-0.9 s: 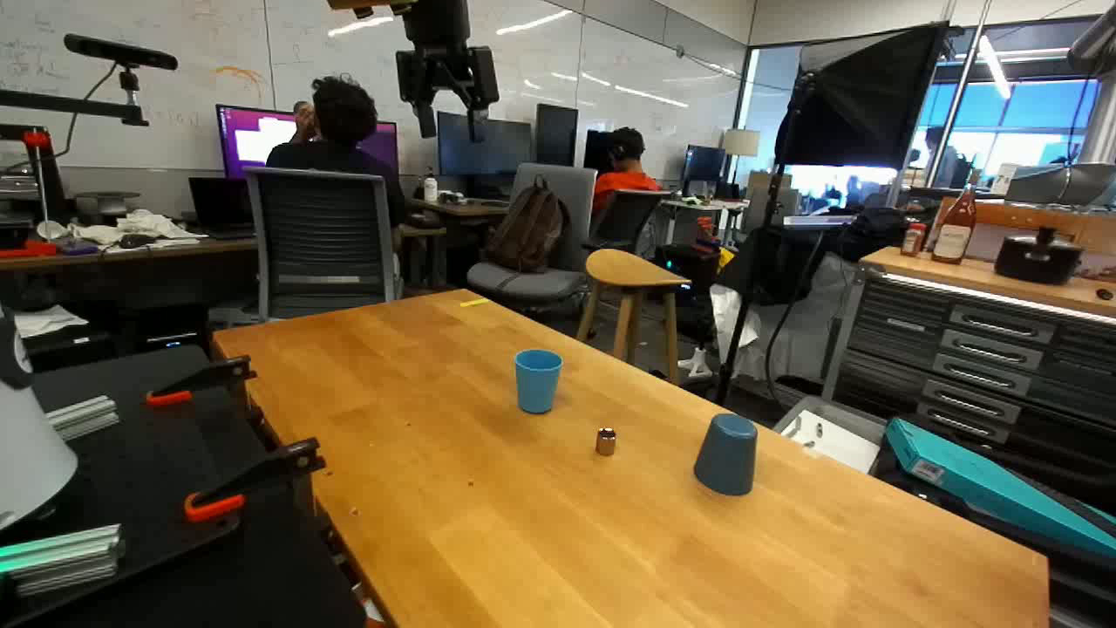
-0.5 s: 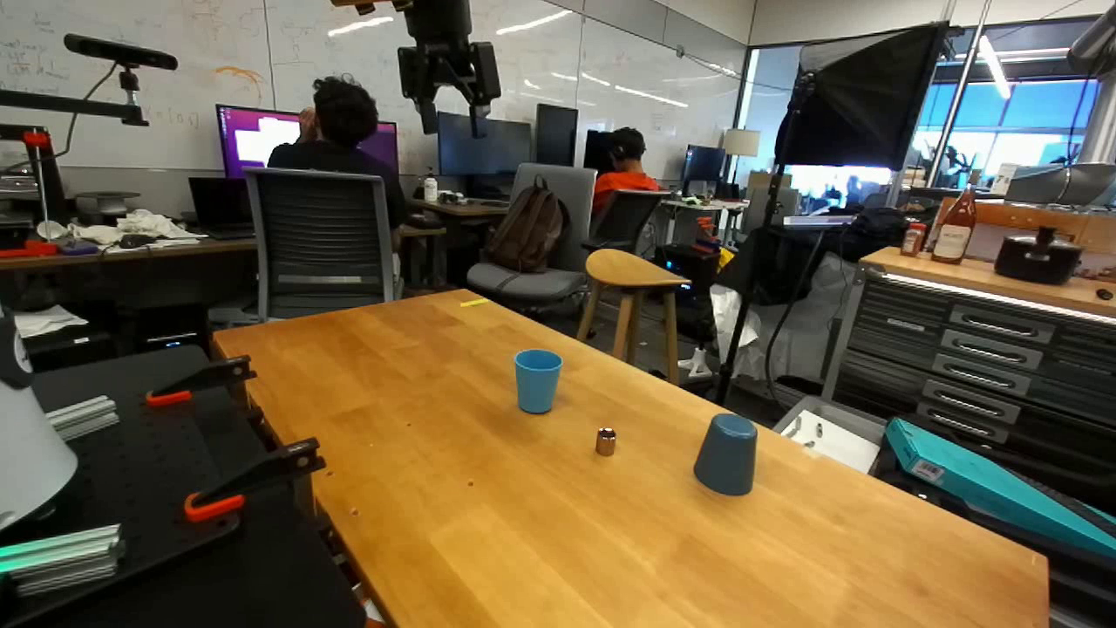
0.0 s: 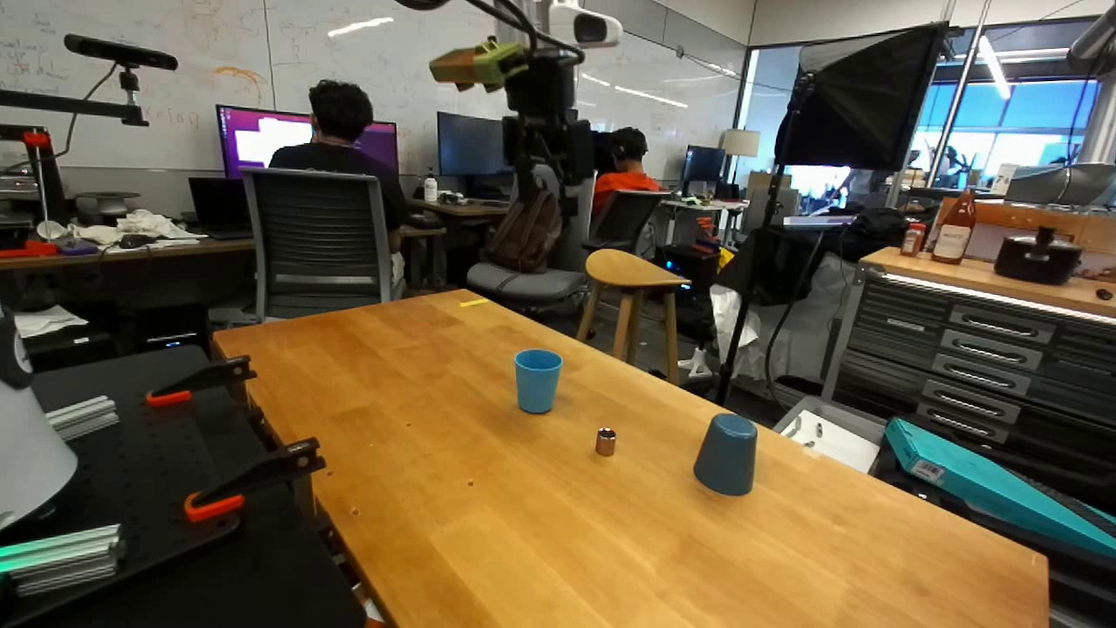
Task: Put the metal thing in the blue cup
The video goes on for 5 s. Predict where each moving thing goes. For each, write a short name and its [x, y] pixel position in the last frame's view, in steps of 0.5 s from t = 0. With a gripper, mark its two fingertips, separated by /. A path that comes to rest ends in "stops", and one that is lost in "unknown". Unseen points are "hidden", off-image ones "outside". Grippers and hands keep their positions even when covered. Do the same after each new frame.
small metal socket: [605, 441] [605, 441] [605, 441] [605, 441] [606, 433] [606, 425] [601, 412] [556, 366] [552, 361] [548, 356] hidden
gripper: [570, 217]/[530, 205] [615, 302]/[578, 283] [610, 410]/[587, 385] [611, 454]/[592, 425] [610, 470]/[595, 446] [613, 459]/[607, 447] [606, 424]/[597, 414] [558, 377]/[549, 366] [543, 356]/[535, 343] [545, 358]/[537, 345] [548, 372]/[533, 348]

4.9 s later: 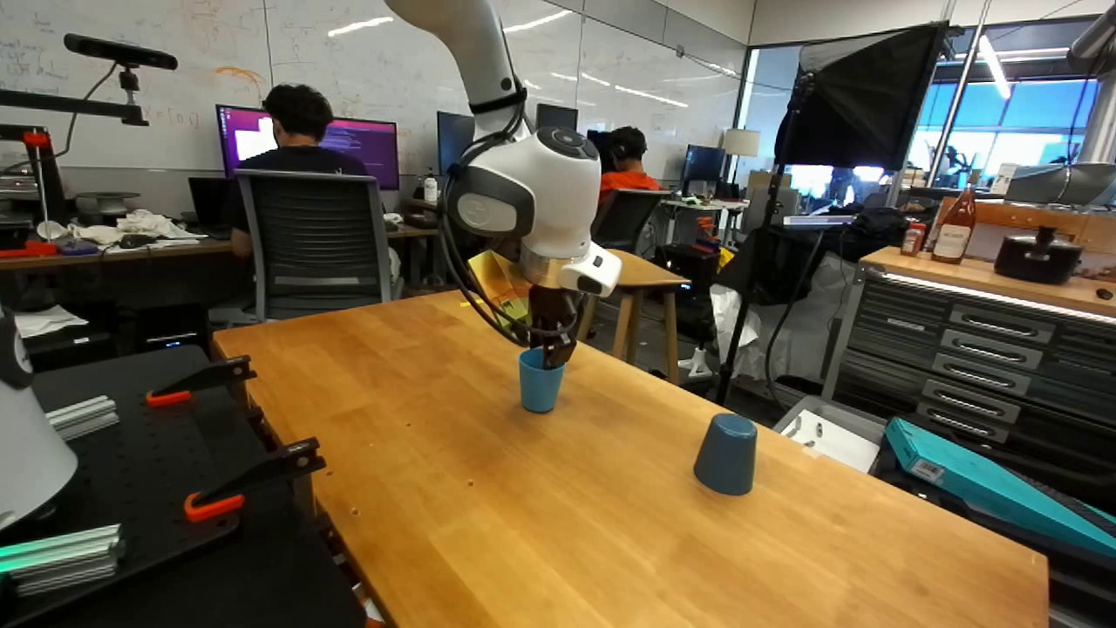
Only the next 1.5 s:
gripper: [548, 369]/[535, 348] [551, 385]/[526, 345] [578, 343]/[540, 308] [642, 270]/[577, 259]

